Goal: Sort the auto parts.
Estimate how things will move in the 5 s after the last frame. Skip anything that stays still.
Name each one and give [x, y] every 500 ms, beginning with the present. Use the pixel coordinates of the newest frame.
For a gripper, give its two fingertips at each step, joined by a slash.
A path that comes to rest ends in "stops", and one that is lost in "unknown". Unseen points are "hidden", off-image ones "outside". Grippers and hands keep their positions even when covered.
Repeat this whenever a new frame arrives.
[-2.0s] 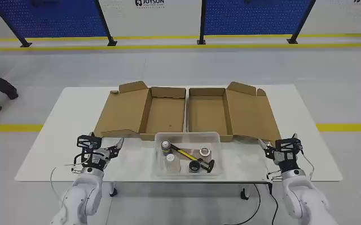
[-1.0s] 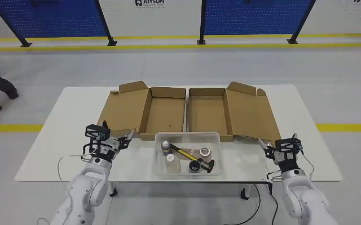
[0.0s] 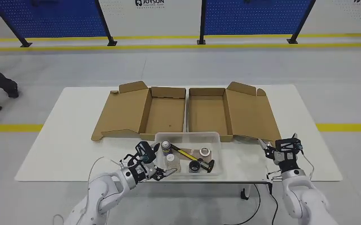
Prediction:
clear plastic bottle: [173, 164] [173, 164] [173, 164] [173, 164] [181, 156] [188, 154] [194, 154] stops
robot's left gripper: [157, 143]/[177, 172] [158, 144]/[178, 170] [163, 146]/[181, 173] [164, 147]/[183, 173] [170, 151]/[181, 166] [174, 147]/[184, 163] [175, 129]/[195, 156] [175, 129]/[195, 155] [187, 130]/[204, 157] [188, 137]/[206, 163] [188, 135]/[207, 160]

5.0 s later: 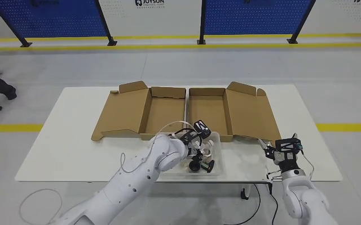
clear plastic bottle: [196, 154] [196, 155] [198, 157] [198, 156] [197, 155] [194, 156] [192, 157] [191, 157] [191, 156] [191, 155] [193, 146]
robot's left gripper: [188, 135]/[207, 160] [190, 142]/[206, 161] [191, 145]/[205, 163] [190, 145]/[205, 164] [192, 147]/[203, 161] [192, 146]/[201, 156] [190, 148]/[198, 160] [190, 148]/[198, 159] [187, 144]/[200, 161] [189, 144]/[198, 156] [190, 140]/[199, 152]

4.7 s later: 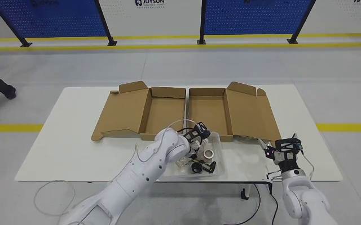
clear plastic bottle: [191, 154] [194, 141] [197, 136] [199, 133] [188, 118] [179, 112] [171, 108] [164, 104] [160, 107] [159, 111] [158, 113]
robot's left gripper: [189, 144]/[198, 155] [192, 134]/[201, 146] [190, 119]/[202, 131] [196, 124]/[207, 138] [183, 111]/[196, 123] [170, 104]/[183, 112] [168, 106]/[182, 113] [154, 98]/[169, 101] [153, 104]/[166, 107] [153, 107]/[166, 110] [145, 107]/[169, 113]

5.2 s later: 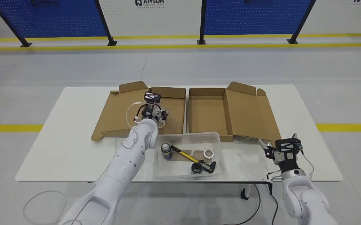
robot's left gripper: [143, 105]/[170, 111] [155, 94]/[182, 104] [165, 122]/[187, 144] [168, 140]/[185, 164] [166, 137]/[184, 162] [165, 137]/[181, 161] [165, 139]/[181, 164] [168, 140]/[182, 163] [164, 136]/[180, 160] [163, 136]/[178, 160] [166, 143]/[176, 159]

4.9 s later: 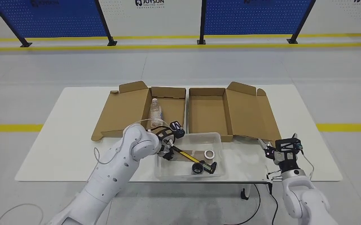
small spray can: [169, 148] [174, 148] [179, 148] [184, 148] [176, 139] [169, 131] [159, 125] [153, 124] [152, 125] stops
robot's left gripper: [165, 141]/[177, 160] [168, 148]/[173, 157] [175, 140]/[181, 148] [182, 143]/[187, 154] [181, 146]/[186, 157] [173, 133]/[179, 142] [153, 121]/[161, 128] [150, 122]/[159, 127] [148, 123]/[157, 127] [148, 125]/[157, 129] [146, 124]/[159, 130]

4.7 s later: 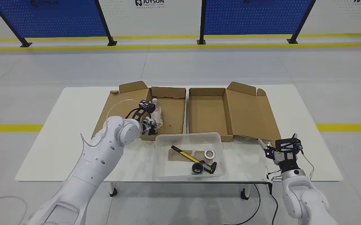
robot's left gripper: [148, 125]/[157, 130] [142, 120]/[161, 129] [149, 105]/[173, 122] [181, 134]/[197, 162] [189, 144]/[202, 168] [191, 150]/[201, 170] [190, 152]/[197, 166] [191, 157]/[196, 169] [191, 159]/[194, 167] [194, 160]/[194, 161] [197, 152]/[198, 153]

